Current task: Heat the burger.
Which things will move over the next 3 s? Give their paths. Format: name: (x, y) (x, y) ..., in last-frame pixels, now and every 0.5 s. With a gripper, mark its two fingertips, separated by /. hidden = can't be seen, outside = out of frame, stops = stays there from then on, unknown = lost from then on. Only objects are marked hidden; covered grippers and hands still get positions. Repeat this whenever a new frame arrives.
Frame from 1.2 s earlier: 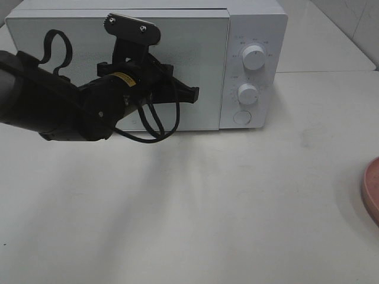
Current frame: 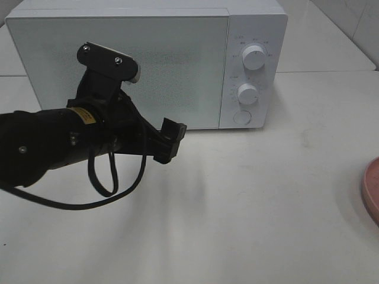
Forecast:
black robot gripper: (185, 128)/(182, 126) (146, 152)/(145, 148) (50, 163)/(51, 158) outside outside outside outside

